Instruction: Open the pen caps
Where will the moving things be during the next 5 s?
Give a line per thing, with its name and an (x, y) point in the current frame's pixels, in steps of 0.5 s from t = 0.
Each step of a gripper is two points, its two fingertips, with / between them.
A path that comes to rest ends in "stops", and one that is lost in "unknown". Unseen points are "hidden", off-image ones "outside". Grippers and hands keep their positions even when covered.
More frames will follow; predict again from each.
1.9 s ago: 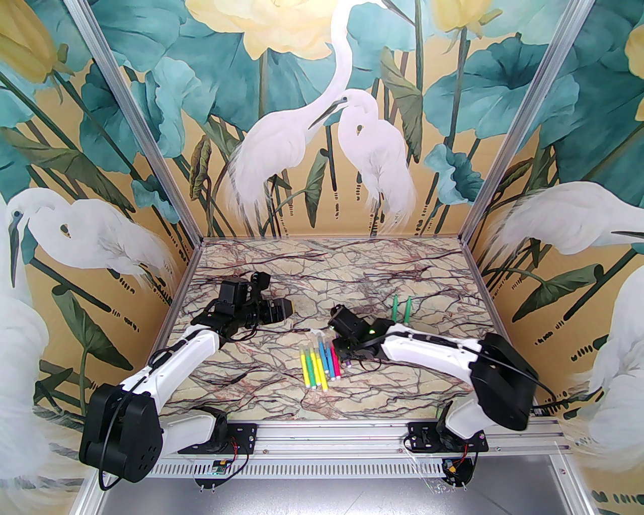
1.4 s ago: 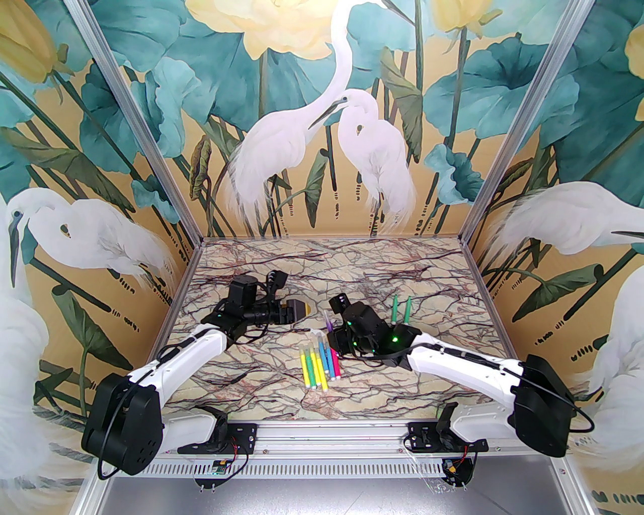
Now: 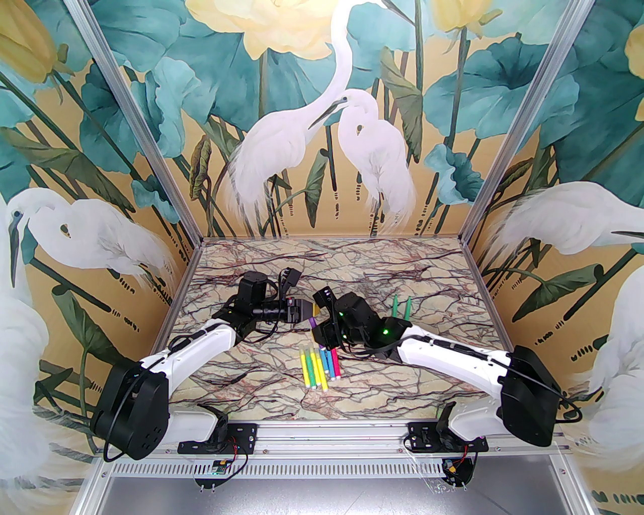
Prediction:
purple highlighter pen: (317, 332) (317, 331) (319, 330) (322, 329) (327, 336) (343, 333) (370, 316) hidden hidden (420, 311) (418, 311)
clear pen cap: (311, 313) (311, 312) (312, 310) (314, 309) (306, 295) (296, 295) hidden hidden hidden hidden hidden
left gripper: (318, 311)/(318, 308) (318, 310)/(318, 307) (319, 309)/(319, 306) (320, 308)/(320, 305) (309, 296)/(309, 293) (294, 298)/(294, 295) (280, 308)/(280, 305) (273, 313)/(273, 310) stops
right gripper: (315, 336)/(320, 334) (315, 336)/(320, 334) (317, 336)/(322, 333) (319, 335)/(325, 333) (326, 343)/(331, 340) (341, 338)/(346, 336) (375, 318)/(380, 317) (400, 308)/(405, 308) (414, 310)/(419, 310) stops

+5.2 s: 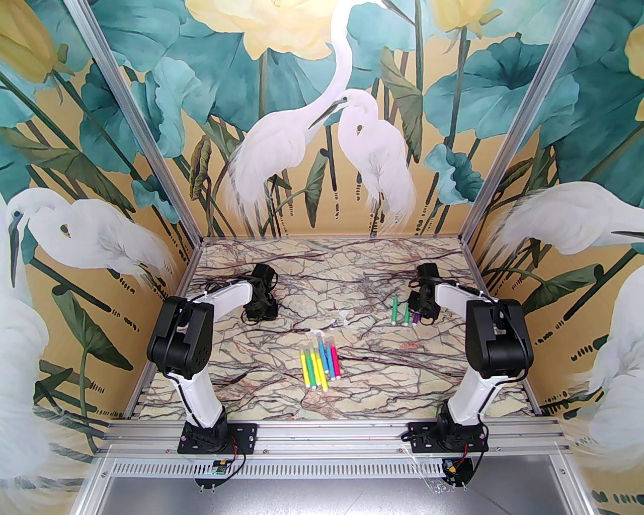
left gripper: (273, 317)/(273, 314) (271, 319)/(276, 313) (274, 316)/(278, 309) (279, 312)/(282, 304) (285, 309)/(285, 301) stops
right gripper: (415, 309)/(421, 310) (412, 309)/(423, 311) (404, 306)/(414, 308) (389, 309)/(398, 309) (367, 324)/(375, 321) (352, 338)/(361, 335) (336, 352)/(346, 350) (331, 359)/(341, 357) (334, 361)/(343, 358) stops

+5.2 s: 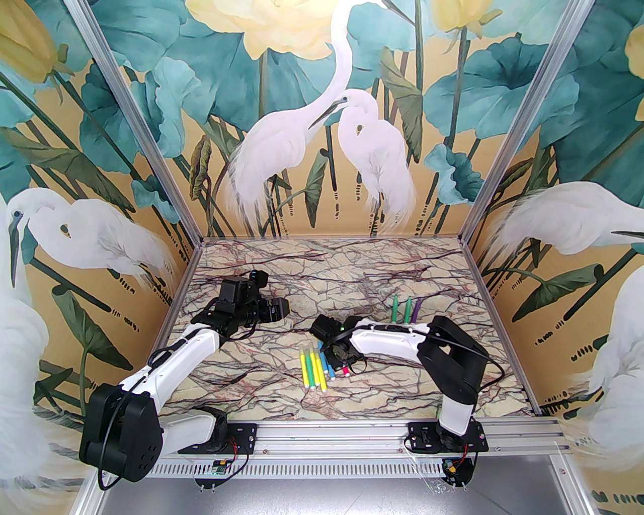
pink highlighter pen: (341, 360) (335, 350) (326, 339) (323, 334) (321, 333) (320, 332) (320, 331) (321, 330) (323, 329) (329, 335) (338, 340)
clear pen cap: hidden hidden (318, 321) (315, 315) (313, 314) (312, 313) (312, 312) (313, 310) (315, 310) (314, 306) (308, 302)
left gripper: (288, 311)/(287, 303) (296, 309)/(294, 301) (307, 309)/(306, 302) (315, 312)/(314, 306) (316, 311)/(316, 306) (318, 309)/(318, 306) (318, 307)/(318, 304) (318, 306)/(318, 303) (320, 305)/(320, 302) (317, 303)/(317, 300) (311, 301)/(310, 298)
right gripper: (338, 361)/(344, 359) (332, 353)/(338, 351) (324, 344)/(330, 342) (322, 340)/(328, 338) (321, 339)/(327, 337) (320, 338)/(326, 336) (320, 338)/(326, 336) (319, 337)/(325, 335) (321, 336)/(327, 334) (327, 343)/(333, 340) (337, 348)/(343, 345)

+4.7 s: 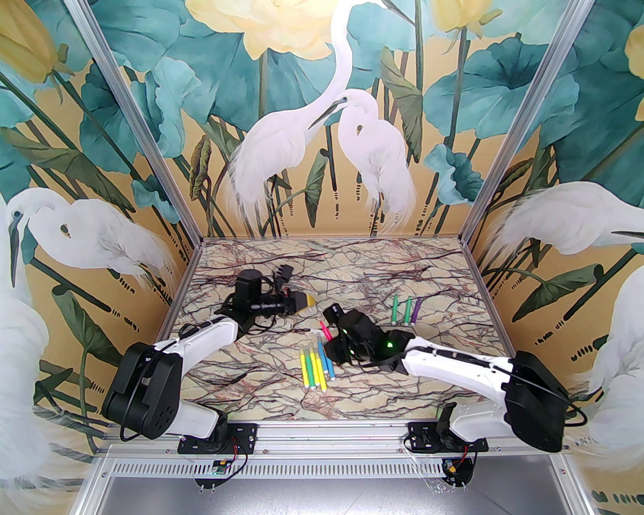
pink highlighter pen: (332, 339) (342, 340) (374, 315) hidden hidden (426, 315) stops
left gripper: (315, 302)/(314, 299) (308, 301)/(307, 298) (294, 306)/(294, 303) (287, 312)/(287, 309) (283, 316)/(283, 313) (278, 319)/(278, 316) (277, 320)/(278, 317) (278, 318)/(279, 315) (278, 318)/(280, 313) stops
right gripper: (331, 347)/(337, 344) (341, 348)/(347, 346) (371, 323)/(377, 322) (399, 310)/(406, 310) (410, 311)/(416, 311) (420, 312)/(426, 313) (424, 314)/(430, 315) (424, 315)/(430, 316) (423, 314)/(430, 316) (421, 312)/(430, 314) (406, 311)/(415, 312)

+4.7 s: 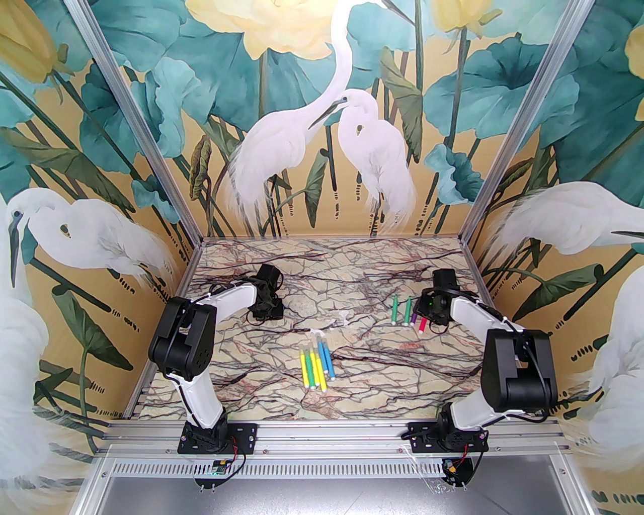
blue highlighter pen: (329, 361) (329, 361) (329, 361) (329, 361) (329, 361) (329, 361) (332, 361) (333, 361) (331, 352) (328, 343) (327, 338)
clear pen cap: (326, 344) (326, 344) (326, 344) (326, 344) hidden hidden hidden hidden hidden (319, 322) (319, 321)
left gripper: (277, 318)/(282, 312) (280, 313)/(282, 306) (281, 313)/(282, 305) (281, 318)/(280, 310) (281, 320)/(280, 312) (281, 320)/(280, 312) (281, 320)/(280, 312) (281, 320)/(280, 312) (296, 320)/(295, 312) (311, 320)/(310, 312) (318, 319)/(317, 312)
right gripper: (421, 311)/(431, 313) (395, 311)/(405, 311) (367, 323)/(376, 321) (338, 347)/(347, 344) (328, 355)/(337, 353) (325, 361)/(334, 359) (328, 362)/(336, 359) (330, 361)/(336, 359) (328, 354)/(334, 352) (326, 346)/(332, 344) (325, 342)/(331, 340)

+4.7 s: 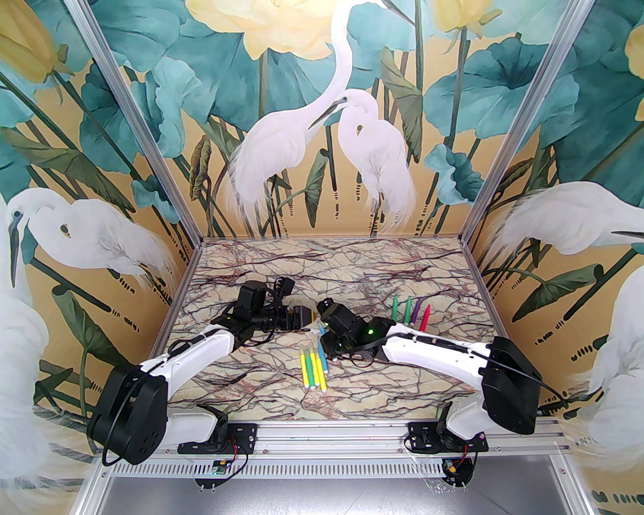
blue highlighter pen: (327, 339) (326, 338) (326, 336) (325, 335) (324, 333) (325, 330) (328, 330) (333, 333) (342, 348) (374, 328) (412, 317)
clear pen cap: (319, 322) (319, 320) (318, 319) (318, 318) (318, 316) (319, 313) (321, 313) (323, 315) (314, 294) hidden hidden
left gripper: (317, 320)/(316, 312) (319, 318)/(318, 312) (321, 317)/(321, 313) (323, 316)/(323, 313) (323, 314)/(323, 311) (325, 311)/(325, 308) (326, 310)/(326, 307) (329, 311)/(329, 308) (318, 294)/(317, 291) (297, 306)/(297, 303) (289, 321)/(290, 318)
right gripper: (325, 343)/(331, 341) (324, 342)/(330, 340) (324, 340)/(330, 338) (323, 339)/(329, 337) (321, 338)/(327, 336) (322, 335)/(328, 333) (325, 334)/(331, 332) (331, 337)/(337, 334) (341, 352)/(347, 350) (371, 331)/(377, 330) (408, 318)/(414, 318)

